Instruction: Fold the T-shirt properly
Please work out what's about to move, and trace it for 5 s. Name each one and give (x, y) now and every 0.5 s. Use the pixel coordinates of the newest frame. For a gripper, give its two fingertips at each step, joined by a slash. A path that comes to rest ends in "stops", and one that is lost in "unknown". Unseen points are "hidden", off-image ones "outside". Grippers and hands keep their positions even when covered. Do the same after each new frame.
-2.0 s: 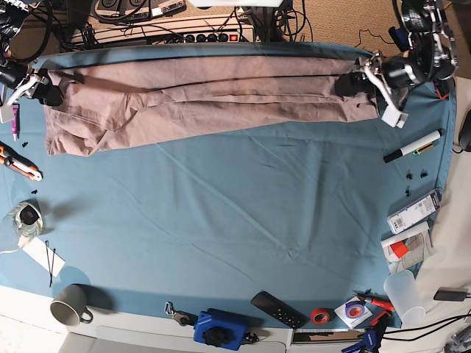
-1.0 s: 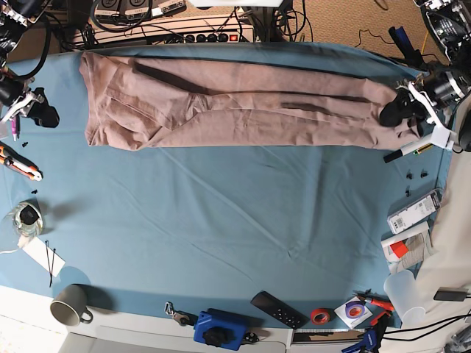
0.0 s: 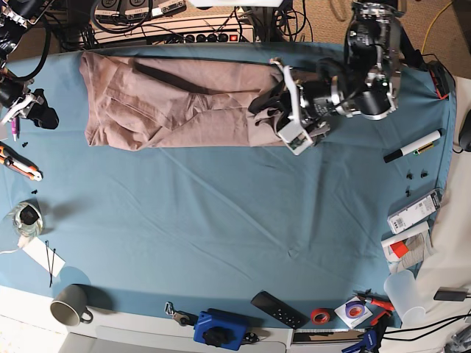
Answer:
pink T-shirt: (202, 104) (196, 104) (196, 104) (196, 104) (196, 104) (196, 104) (196, 104) (196, 104) (180, 119) (164, 134) (170, 136)
robot's left gripper: (251, 114)/(250, 112) (226, 115)/(216, 99) (240, 122)/(226, 105) (301, 133)/(289, 126) (300, 130)/(288, 122) (300, 130)/(288, 123) (300, 130)/(288, 123) (300, 131)/(288, 123) (300, 131)/(288, 123) (307, 132)/(295, 125) (355, 139)/(342, 136)
robot's right gripper: (60, 119)/(55, 119) (60, 119)/(55, 119) (60, 119)/(55, 119) (60, 120)/(54, 120) (63, 119)/(53, 118) (102, 103)/(94, 101) (131, 100)/(124, 100) (137, 92)/(136, 92) (104, 131)/(103, 131) (83, 151)/(82, 150) (116, 148)/(114, 148)

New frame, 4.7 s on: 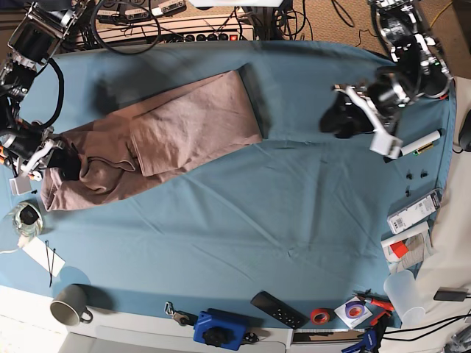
pink T-shirt: (158, 140) (179, 133) (200, 126) (203, 126) (205, 123) (206, 124) (206, 124) (209, 125) (215, 125) stops
robot's left gripper: (338, 138)/(325, 133) (353, 139)/(341, 135) (352, 130)/(340, 126) (353, 127)/(340, 123) (352, 127)/(340, 123) (352, 127)/(340, 122) (352, 119)/(339, 115) (351, 113)/(339, 109) (351, 113)/(339, 109) (352, 116)/(340, 112) (353, 118)/(340, 113)
robot's right gripper: (83, 168)/(82, 168) (145, 135)/(144, 136) (192, 135)/(190, 137) (206, 134)/(202, 139) (226, 115)/(223, 122) (233, 128)/(230, 135) (226, 134)/(220, 145) (237, 123)/(233, 141) (215, 132)/(214, 134) (203, 110)/(202, 111) (204, 137)/(204, 138)

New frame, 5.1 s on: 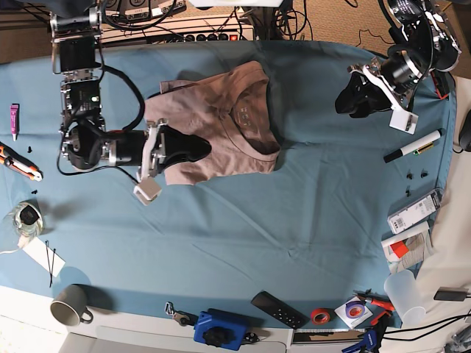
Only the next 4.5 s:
robot's left gripper: (352, 118)/(340, 113) (353, 118)/(340, 114) (361, 124)/(352, 121) (400, 122)/(399, 122) (406, 101)/(405, 101) (399, 43)/(398, 43) (391, 6)/(391, 6) outside (357, 2)/(357, 2) (326, 15)/(325, 15)
robot's right gripper: (207, 141)/(206, 142) (208, 128)/(207, 129) (193, 160)/(193, 160) (175, 145)/(175, 145) (183, 72)/(182, 72) (160, 17)/(160, 17) outside outside outside (176, 13)/(176, 13)

